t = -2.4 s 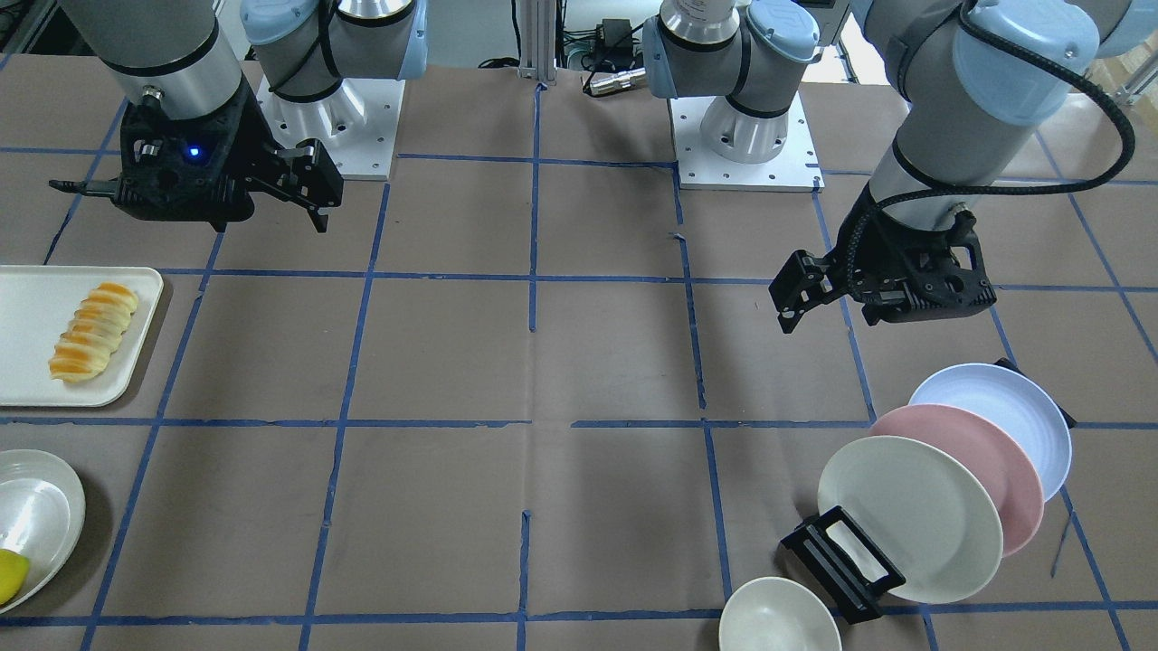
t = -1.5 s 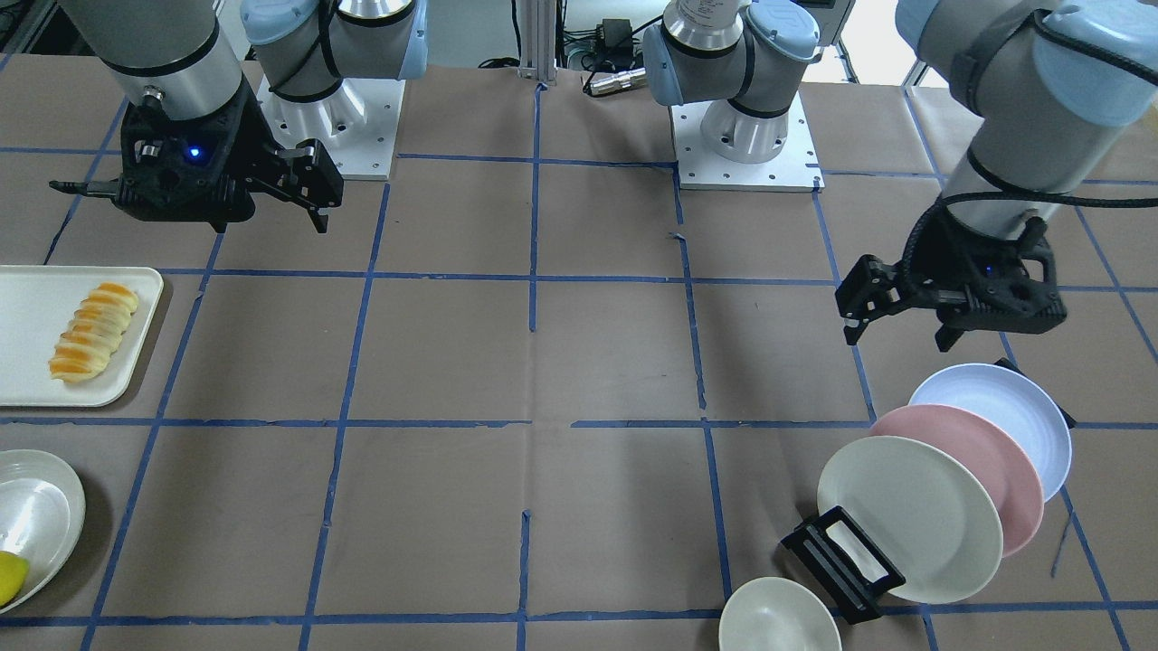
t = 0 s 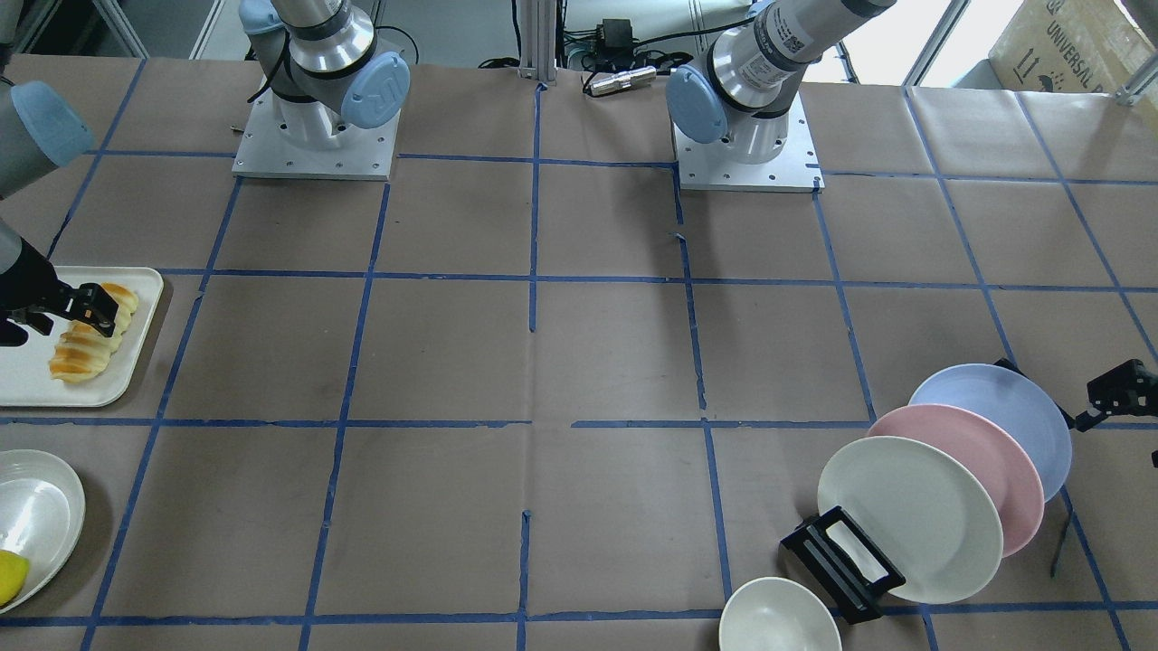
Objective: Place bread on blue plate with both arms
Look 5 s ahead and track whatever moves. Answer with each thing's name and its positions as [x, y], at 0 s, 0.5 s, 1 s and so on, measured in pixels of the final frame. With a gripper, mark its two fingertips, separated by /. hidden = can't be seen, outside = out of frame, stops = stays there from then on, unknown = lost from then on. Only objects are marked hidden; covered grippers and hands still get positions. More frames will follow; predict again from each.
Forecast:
striped bread loaf: [94, 331] [95, 332] [95, 331] [71, 298] [59, 272] [96, 247] [174, 223] [222, 208] [270, 193] [317, 180] [341, 222]
blue plate: [991, 432] [991, 432] [991, 432] [991, 432] [991, 432] [992, 424] [982, 408] [877, 386] [773, 365] [669, 344] [597, 341]
robot's left gripper: [1150, 459]/[1080, 425] [1119, 503]/[1056, 467] [1096, 513]/[1037, 478] [1084, 506]/[1030, 474] [1064, 494]/[1030, 474] [1054, 474]/[1051, 473] [1069, 436]/[1067, 435] [1059, 344]/[1056, 342] [908, 311]/[905, 310] [758, 354]/[755, 354] [642, 341]/[639, 341]
robot's right gripper: [115, 333]/[59, 331] [121, 356]/[70, 355] [107, 359]/[90, 360] [78, 326]/[65, 327] [59, 292]/[50, 293] [129, 267]/[120, 268] [218, 247]/[208, 248] [272, 233]/[263, 234] [296, 214]/[288, 214] [320, 210]/[312, 210] [347, 232]/[339, 232]

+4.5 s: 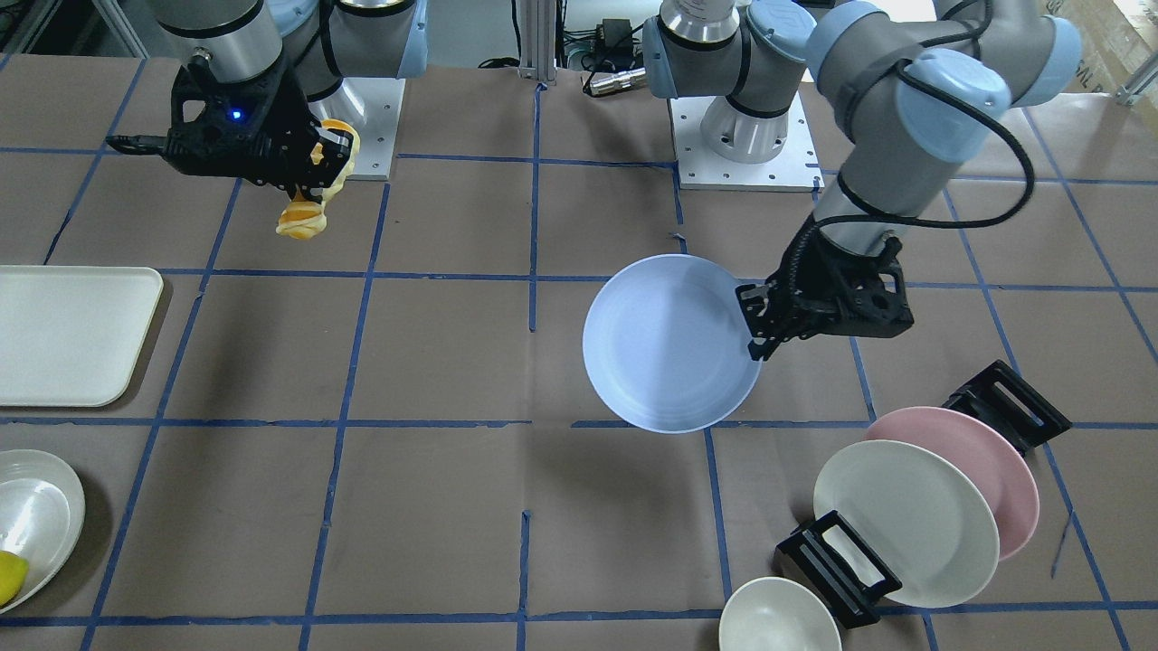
striped bread loaf: [317, 179] [341, 221] [365, 263] [411, 309] [461, 339] [506, 338] [522, 339] [534, 339] [543, 338] stops
blue plate: [671, 344] [599, 341] [526, 339] [517, 349] [525, 358] stops
robot's left gripper: [761, 354]/[758, 353] [645, 342]/[642, 342] [589, 339]/[585, 340] [627, 352]/[586, 352] [775, 378]/[707, 373] [879, 349]/[800, 347] [896, 326]/[814, 325] [887, 312]/[808, 310] stops
robot's right gripper: [320, 210]/[311, 210] [347, 231]/[338, 231] [375, 292]/[366, 292] [418, 339]/[410, 340] [485, 354]/[477, 355] [509, 342]/[502, 343] [520, 342]/[514, 343] [534, 351]/[527, 352] [553, 340]/[499, 350] [540, 373]/[468, 387] [397, 387]/[308, 402]

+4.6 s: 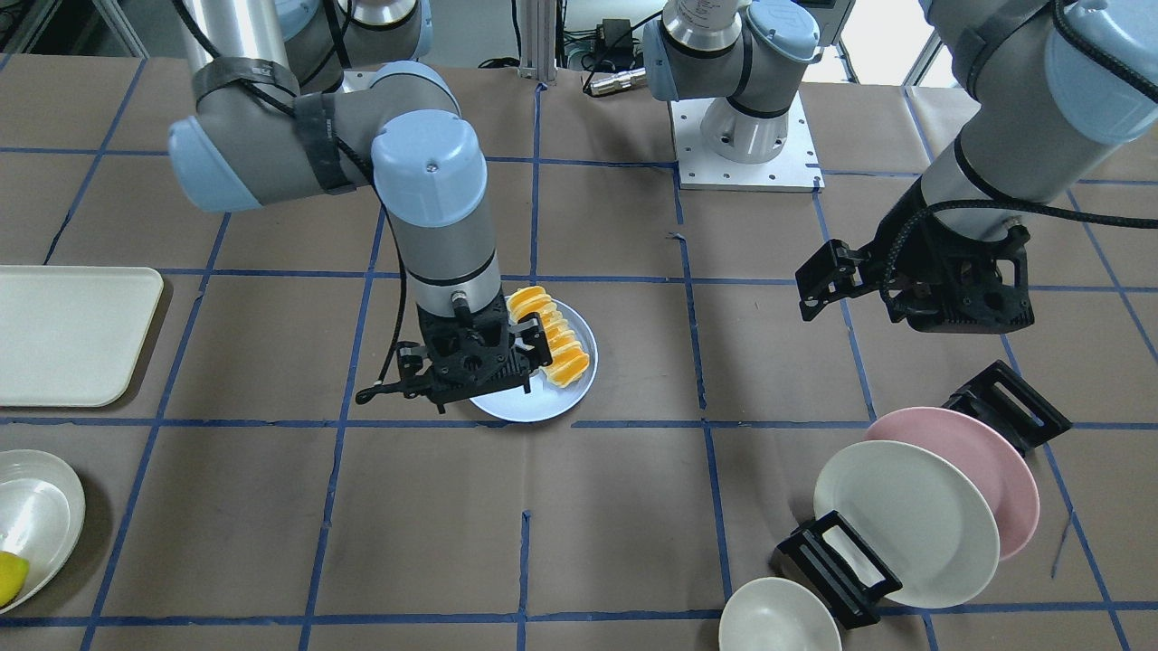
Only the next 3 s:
robot's right gripper: [519, 387]/[443, 404] [349, 365]/[258, 379] [285, 272]/[190, 290] [306, 227]/[218, 228] [293, 235]/[206, 231] stops

